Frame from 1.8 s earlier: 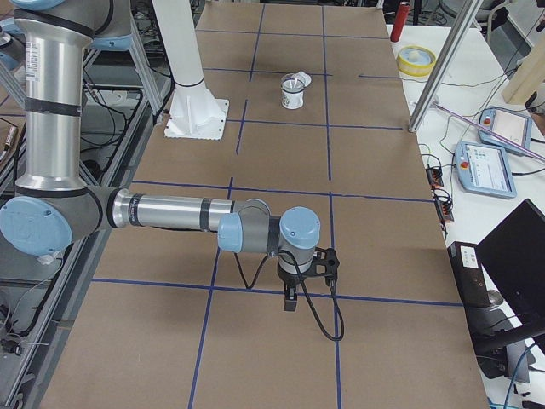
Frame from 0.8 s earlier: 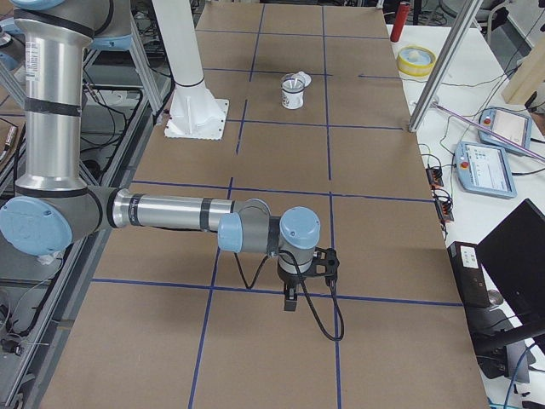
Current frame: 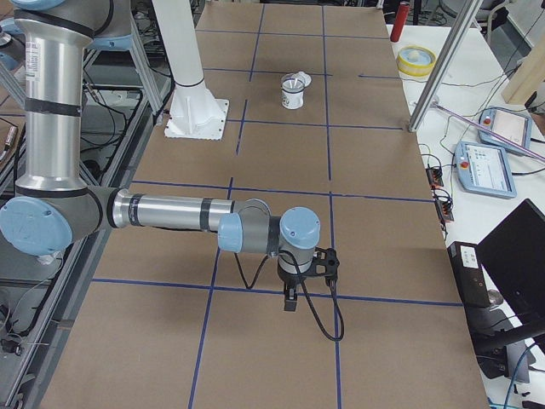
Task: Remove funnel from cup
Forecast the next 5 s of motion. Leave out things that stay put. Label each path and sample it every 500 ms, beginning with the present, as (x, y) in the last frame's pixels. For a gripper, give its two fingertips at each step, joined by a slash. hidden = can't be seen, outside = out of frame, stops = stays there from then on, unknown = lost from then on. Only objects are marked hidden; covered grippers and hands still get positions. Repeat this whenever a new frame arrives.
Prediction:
clear funnel: (293, 84) (293, 84) (293, 84) (293, 84) (292, 84) (291, 84) (290, 84) (293, 75) (301, 60) (308, 45) (326, 48)
robot's left gripper: outside (322, 5)/(319, 12) (314, 35)/(311, 44) (301, 62)/(299, 71) (293, 74)/(292, 81) (290, 79)/(289, 84) (289, 81)/(289, 82) (289, 78)/(289, 79) (295, 61)/(295, 62) (306, 39)/(306, 40) (332, 42)/(331, 42)

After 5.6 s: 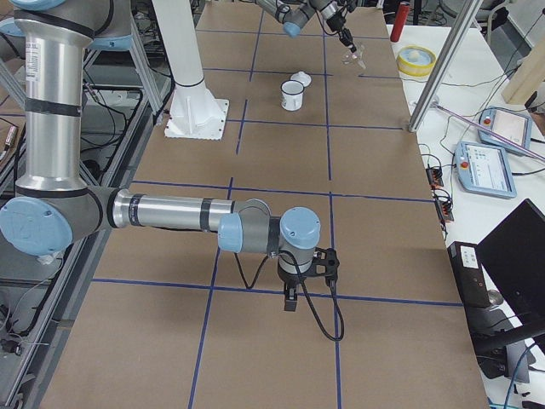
clear funnel: (353, 57) (349, 68) (344, 79) (342, 85) stops
robot's left gripper: (352, 55)/(352, 55) (341, 77)/(341, 77) (337, 83)/(337, 83) (339, 82)/(339, 82) (339, 82)/(339, 83) (339, 78)/(339, 83) (333, 68)/(332, 73) (318, 56)/(316, 60) (310, 58)/(309, 65) (304, 63)/(303, 73) (302, 69)/(301, 79)

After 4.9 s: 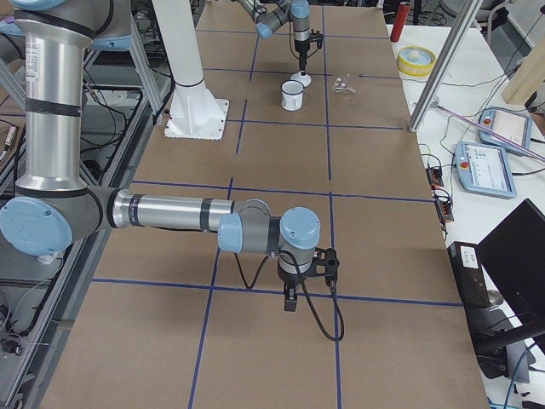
white lid with knob: (301, 79) (301, 79) (301, 79) (301, 79) (301, 79) (300, 72) (298, 62) (297, 58) (295, 69) (293, 80) (293, 83)
robot's left gripper: (302, 69)/(301, 78) (302, 71)/(301, 79) (302, 73)/(300, 79) (300, 74)/(299, 80) (300, 76)/(300, 79) (300, 69)/(299, 73) (299, 48)/(299, 52) (294, 55)/(295, 59) (292, 71)/(293, 75) (292, 77)/(293, 81) (292, 78)/(293, 82)

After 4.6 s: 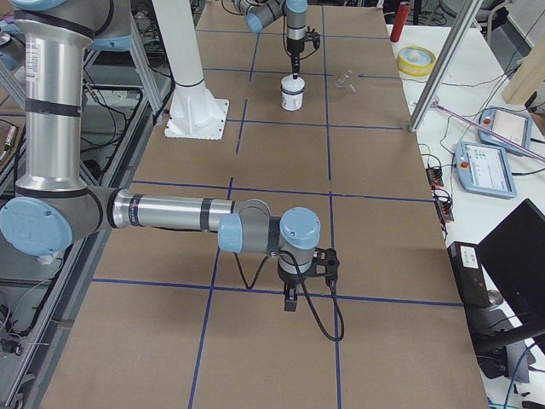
robot's left gripper: (292, 78)/(293, 82) (292, 78)/(293, 82) (292, 79)/(293, 83) (292, 78)/(292, 83) (292, 72)/(293, 82) (295, 64)/(296, 74) (317, 42)/(316, 52) (329, 13)/(325, 22) outside/(317, 0) outside outside

